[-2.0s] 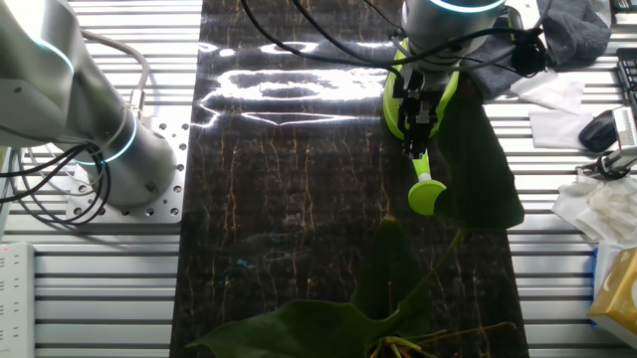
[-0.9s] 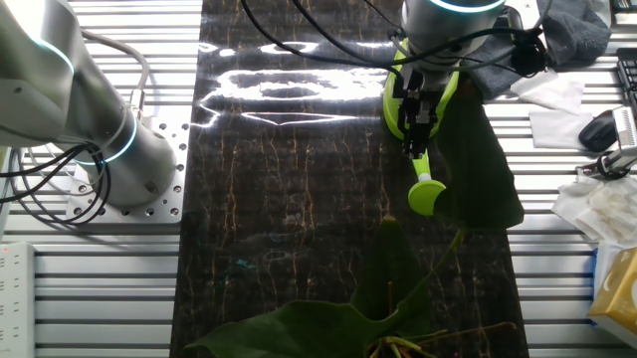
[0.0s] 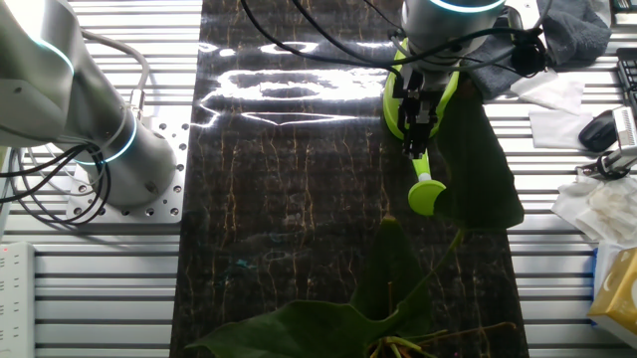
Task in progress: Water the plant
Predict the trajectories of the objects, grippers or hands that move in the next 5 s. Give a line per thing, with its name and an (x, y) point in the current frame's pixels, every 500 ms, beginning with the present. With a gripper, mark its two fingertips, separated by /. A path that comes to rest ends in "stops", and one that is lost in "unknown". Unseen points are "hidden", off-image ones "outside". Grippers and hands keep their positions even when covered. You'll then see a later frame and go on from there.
gripper: (403, 100)/(407, 151) (399, 109)/(409, 145) (401, 124)/(406, 133) (404, 128)/(404, 128) (404, 128)/(404, 128) (404, 128)/(404, 128) (403, 127)/(403, 127) (403, 127)/(403, 127) (403, 128)/(403, 128) (403, 125)/(403, 125) (404, 119)/(404, 119)

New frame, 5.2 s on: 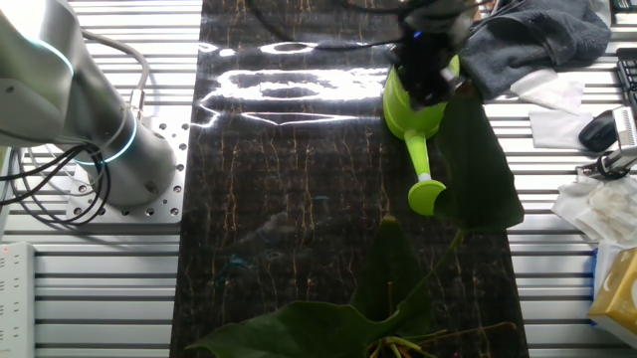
gripper: (415, 108)/(415, 108) (432, 93)/(432, 93) (453, 68)/(453, 68) (449, 59)/(449, 59) stops

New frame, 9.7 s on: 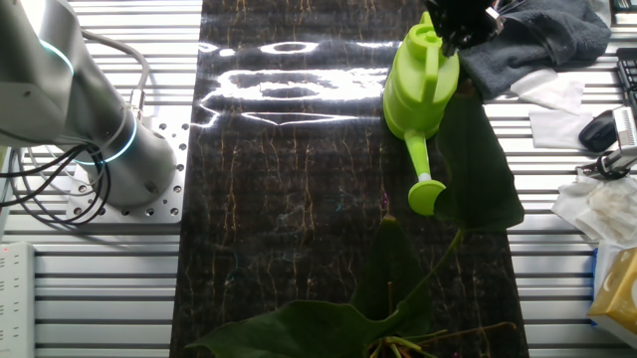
gripper: (445, 55)/(445, 55) (441, 47)/(441, 47) (438, 44)/(440, 44) (428, 44)/(448, 42) (411, 41)/(461, 43) (404, 38)/(460, 48) (401, 49)/(449, 56) (404, 55)/(448, 61) (404, 61)/(447, 67) stops

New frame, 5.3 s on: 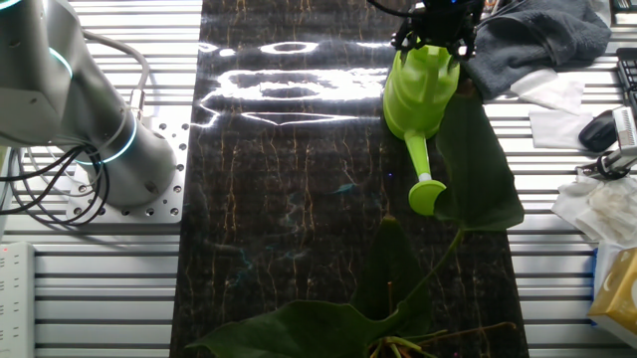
green watering can: (422, 101) (420, 102) (418, 102) (417, 102) (417, 102) (416, 102) (415, 100) (415, 96) (414, 92) (415, 79) (418, 68)
gripper: (403, 63)/(445, 70) (408, 64)/(441, 68) (413, 64)/(436, 66) (419, 65)/(429, 66) (419, 66)/(429, 66) (420, 66)/(429, 66) (422, 61)/(432, 62) (421, 59)/(431, 60) (420, 56)/(429, 57) (420, 42)/(430, 43) (427, 25)/(437, 27)

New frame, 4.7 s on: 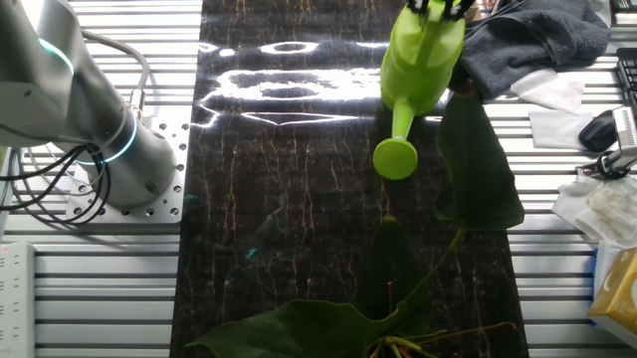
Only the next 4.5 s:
green watering can: (416, 73) (419, 65) (422, 56) (422, 60) (422, 65) (418, 72) (412, 81) (409, 88) (411, 96) (417, 108)
gripper: (424, 30)/(434, 32) (430, 16)/(440, 18) (433, 7)/(444, 9) (432, 8)/(443, 10) (430, 11)/(441, 13) (423, 21)/(434, 23) (417, 29)/(428, 30) (412, 35)/(423, 37) (417, 46)/(429, 48) (422, 55)/(433, 57)

